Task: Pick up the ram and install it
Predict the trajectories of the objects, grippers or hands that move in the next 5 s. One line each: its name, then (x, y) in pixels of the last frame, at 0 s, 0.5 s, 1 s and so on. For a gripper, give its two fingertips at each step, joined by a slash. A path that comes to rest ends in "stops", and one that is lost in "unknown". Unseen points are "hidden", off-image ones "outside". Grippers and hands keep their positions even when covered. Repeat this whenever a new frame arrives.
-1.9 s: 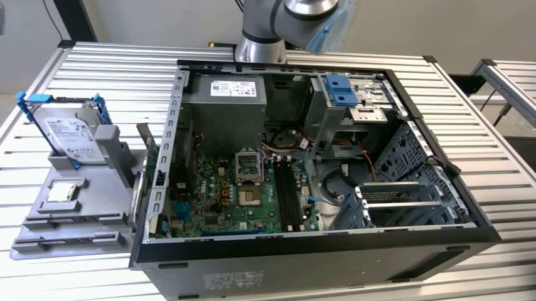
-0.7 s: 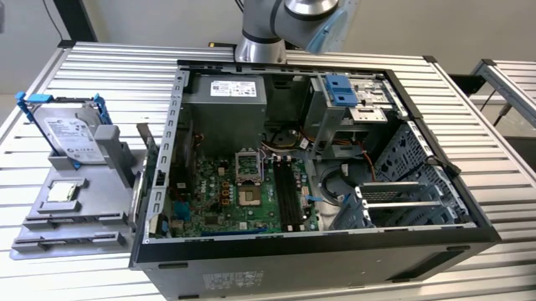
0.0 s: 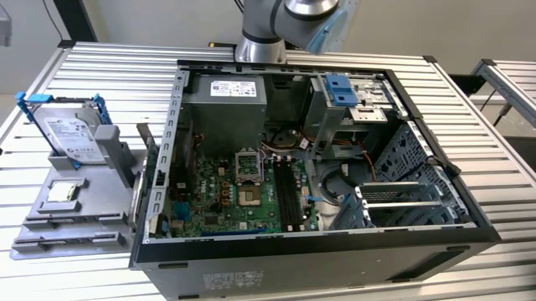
black robot gripper: (3, 152)/(0, 178) (7, 157)/(0, 183) (10, 161)/(0, 187) (14, 165)/(3, 191) (19, 170)/(7, 196) (22, 172)/(9, 198) (24, 176)/(12, 202) (27, 181)/(15, 207) (29, 186)/(18, 212) (32, 190)/(20, 216) (34, 195)/(23, 221)

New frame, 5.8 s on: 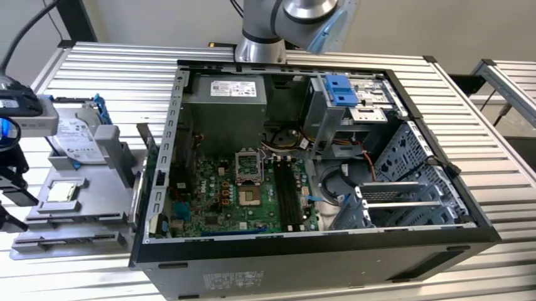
black robot gripper: (39, 202)/(28, 228) (42, 206)/(32, 231) (46, 209)/(36, 234) (50, 212)/(40, 237) (54, 215)/(44, 240) (57, 217)/(47, 242) (60, 219)/(50, 243) (63, 220)/(54, 244) (66, 222)/(57, 245) (68, 225)/(59, 248) (70, 227)/(61, 250)

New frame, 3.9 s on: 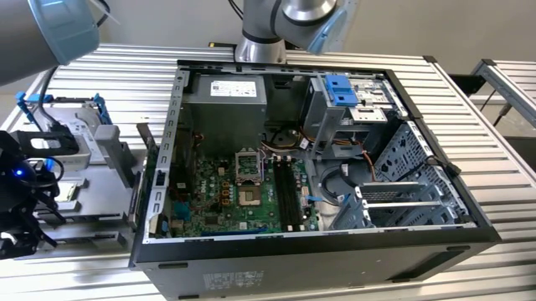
RAM stick: (69, 242) (69, 242) (69, 242) (69, 242) (69, 242) (69, 242) (69, 242) (69, 242) (69, 242) (62, 235) (54, 228)
black robot gripper: (65, 222)/(56, 245) (67, 224)/(58, 247) (69, 227)/(61, 249) (71, 229)/(63, 252) (71, 230)/(64, 251) (71, 232)/(64, 250) (70, 235)/(65, 246) (69, 237)/(66, 243) (69, 237)/(66, 243) (62, 232)/(59, 238) (55, 224)/(51, 231)

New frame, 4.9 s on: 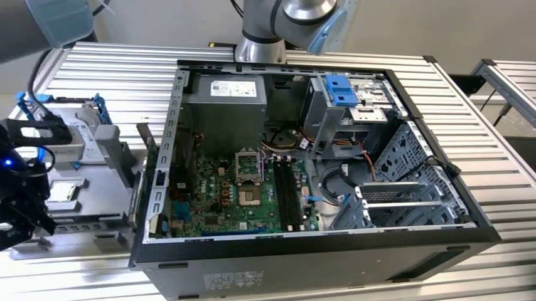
RAM stick: (55, 229) (50, 222) (44, 215) (38, 208) (32, 201) (24, 193) (17, 184) (9, 176) (2, 165) (0, 156) (0, 151)
black robot gripper: (56, 226)/(53, 232) (50, 219)/(46, 225) (43, 212)/(39, 218) (36, 205)/(32, 211) (29, 197)/(25, 204) (21, 189)/(18, 196) (12, 181)/(10, 187) (3, 173)/(3, 179) outside outside outside

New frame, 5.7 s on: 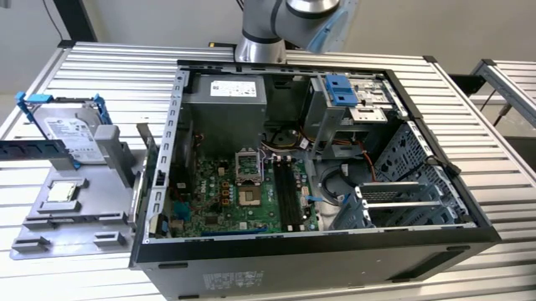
RAM stick: (0, 150) (27, 150) (49, 150) (70, 150) (92, 150) (114, 149) (136, 149) (156, 148) (178, 147) (202, 146) (223, 146)
black robot gripper: outside (20, 145)/(15, 152) (45, 145)/(40, 152) (68, 145)/(64, 152) (92, 145)/(87, 152) (113, 145)/(109, 152) (134, 145)/(130, 152) (152, 145)/(148, 152) (173, 144)/(169, 151) (196, 144)/(193, 150) (217, 143)/(215, 150)

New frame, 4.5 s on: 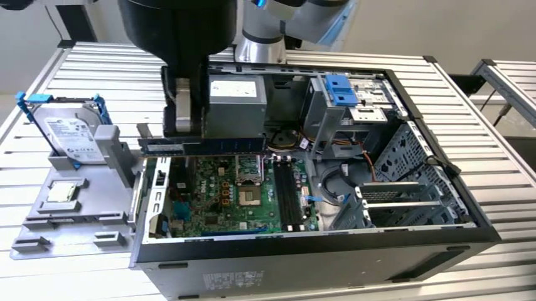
RAM stick: (202, 146) (223, 146) (243, 146) (264, 145) (285, 145) (306, 145) (325, 144) (338, 144) (337, 139) (333, 130) (329, 118)
black robot gripper: (196, 144)/(193, 150) (217, 143)/(215, 150) (237, 143)/(236, 150) (258, 143)/(258, 149) (279, 142)/(279, 149) (299, 142)/(300, 149) (317, 142)/(319, 148) (330, 141)/(332, 148) (329, 136)/(332, 143) (326, 127)/(328, 134) (322, 116)/(325, 122)

